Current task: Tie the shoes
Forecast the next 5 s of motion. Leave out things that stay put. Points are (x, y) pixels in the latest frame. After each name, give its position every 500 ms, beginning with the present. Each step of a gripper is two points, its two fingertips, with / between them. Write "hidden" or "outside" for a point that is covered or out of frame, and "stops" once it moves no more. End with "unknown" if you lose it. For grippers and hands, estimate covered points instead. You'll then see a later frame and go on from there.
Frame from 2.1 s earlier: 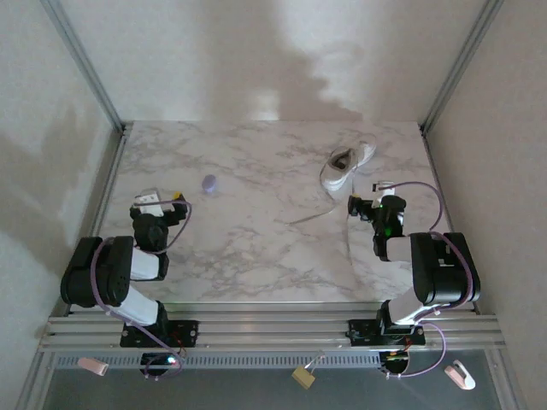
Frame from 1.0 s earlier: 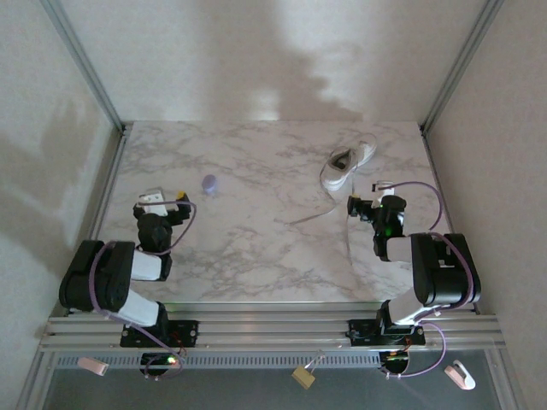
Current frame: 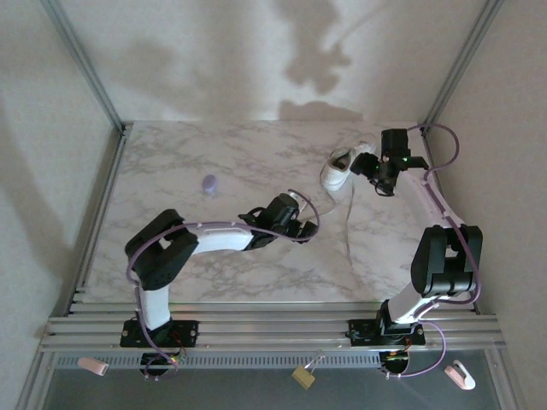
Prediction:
white sneaker: (347, 162) (347, 162) (347, 162) (349, 162) (350, 162) (335, 170) (300, 190) (271, 206) stops
white shoelace: (337, 202) (337, 202) (334, 200) (329, 196) (326, 192) (314, 192) (292, 199) (274, 205) stops
robot's left gripper: (288, 210)/(311, 224) (297, 214)/(314, 229) (301, 218)/(301, 218) (275, 193)/(275, 193) (264, 189)/(264, 189) (247, 178)/(247, 178) (198, 167)/(198, 167) (181, 180)/(181, 180) (189, 176)/(189, 176) (206, 157)/(206, 157) (209, 163)/(209, 163)
robot's right gripper: (358, 169)/(378, 182) (361, 176)/(382, 189) (362, 177)/(382, 189) (347, 166)/(364, 176) (343, 164)/(356, 171) (345, 170)/(347, 172) (307, 192)/(310, 192) (270, 211)/(284, 212) (311, 211)/(329, 213) (330, 224)/(349, 225) (335, 236)/(349, 238)

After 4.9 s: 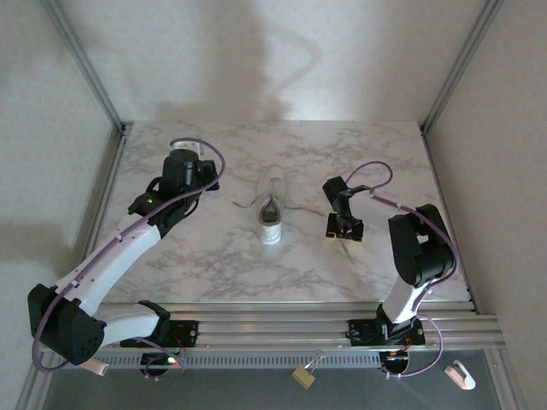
white shoelace: (276, 203) (270, 202) (265, 200) (250, 197) (240, 199) (247, 206) (261, 212) (270, 218) stops
robot's left gripper: (209, 163)/(209, 163) (207, 163)/(207, 163) (201, 154)/(201, 154) (187, 148)/(187, 148) (181, 147)/(181, 147) (229, 163)/(229, 163) (289, 191)/(289, 191) (316, 215)/(335, 218) (290, 188)/(309, 193) (274, 178)/(293, 186) (259, 172)/(280, 178)
robot's right gripper: (335, 236)/(351, 238) (342, 238)/(343, 238) (315, 203)/(316, 203) (249, 192)/(249, 192) (219, 206)/(232, 204) (316, 172)/(339, 180) (363, 190)/(384, 203) (379, 205)/(398, 221) (345, 231)/(364, 239) (326, 251)/(338, 255) (327, 252)/(339, 254)

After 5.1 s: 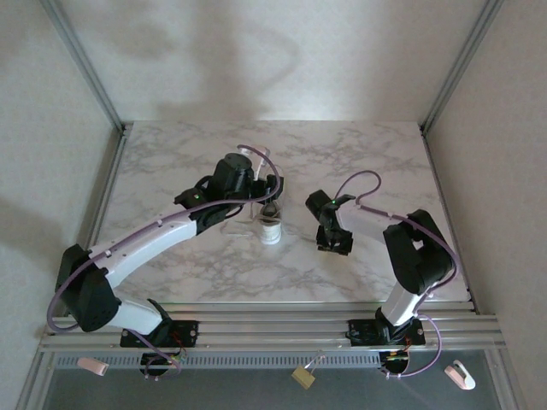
robot's left gripper: (258, 172)/(279, 178) (250, 170)/(271, 175) (234, 163)/(255, 164) (234, 165)/(254, 166) (245, 175)/(262, 176) (273, 189)/(287, 190) (280, 200)/(292, 201) (278, 203)/(287, 204) (282, 203)/(282, 203) (281, 185)/(281, 185) (279, 194)/(288, 195)
robot's right gripper: (329, 249)/(340, 252) (324, 213)/(338, 217) (314, 222)/(325, 227) (314, 220)/(323, 226) (320, 224)/(320, 224) (314, 223)/(314, 223) (316, 224)/(316, 224) (316, 223)/(317, 223) (318, 221)/(318, 221) stops

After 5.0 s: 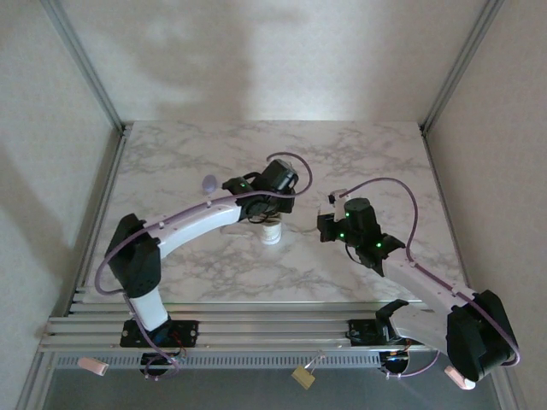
robot's left gripper: (280, 196)/(289, 197) (279, 206)/(291, 209) (281, 208)/(282, 209) (281, 195)/(281, 195) (278, 191)/(279, 191) (256, 197)/(269, 198) (259, 201)/(271, 202) (260, 203)/(272, 203) (265, 202)/(266, 202) (265, 193)/(265, 193) (268, 196)/(268, 196)
robot's right gripper: (318, 218)/(319, 218) (323, 223)/(324, 223) (323, 224)/(324, 224) (318, 225)/(319, 225) (296, 223)/(296, 223) (297, 221)/(298, 221) (298, 220)/(298, 220) (298, 220)/(298, 220) (297, 221)/(298, 221) (294, 224)/(294, 224) (281, 221)/(282, 221)

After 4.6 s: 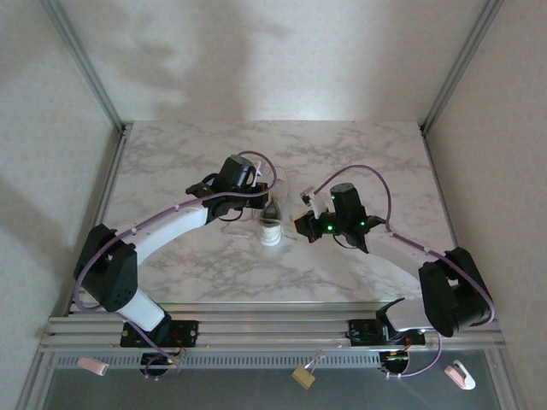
white shoelace: (265, 217) (263, 216) (261, 214) (261, 213) (261, 212) (261, 212) (261, 212) (261, 212) (260, 211) (259, 209) (257, 207)
robot's left gripper: (266, 193)/(266, 193) (268, 197)/(268, 197) (270, 197)/(270, 197) (269, 196)/(272, 196) (261, 190)/(273, 191) (257, 187)/(268, 186) (261, 184)/(269, 183) (266, 185)/(267, 185) (265, 181)/(265, 181) (264, 169)/(264, 169) (266, 160)/(266, 160)
robot's right gripper: (292, 224)/(293, 223) (280, 221)/(281, 221) (273, 213)/(273, 212) (268, 201)/(268, 201) (266, 197)/(266, 196) (267, 198)/(267, 198) (266, 199)/(266, 199) (266, 199)/(266, 199) (267, 205)/(271, 201) (277, 202)/(285, 196) (262, 188)/(269, 180)

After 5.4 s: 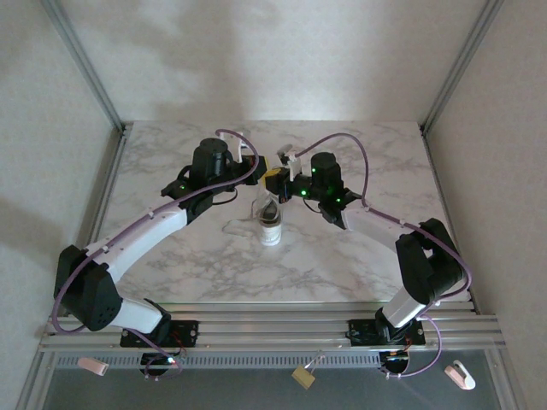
white shoelace: (257, 207) (260, 204) (262, 205) (262, 205) (262, 205) (264, 205) (268, 206) (275, 204) (277, 199) stops
robot's left gripper: (266, 161)/(267, 161) (222, 183)/(235, 180) (208, 222)/(224, 220) (214, 223)/(228, 222) (220, 219)/(226, 219) (219, 216)/(219, 216) (202, 211)/(202, 211) (190, 205)/(190, 205) (180, 187)/(180, 187) (180, 193)/(180, 193) (176, 195)/(176, 195)
robot's right gripper: (261, 178)/(261, 177) (280, 177)/(280, 177) (285, 188)/(286, 188) (286, 189)/(287, 189) (287, 192)/(288, 192) (291, 190)/(291, 190) (336, 189)/(337, 189) (376, 200)/(377, 200) (392, 194)/(392, 194) (404, 205)/(404, 205) (408, 212)/(408, 212)

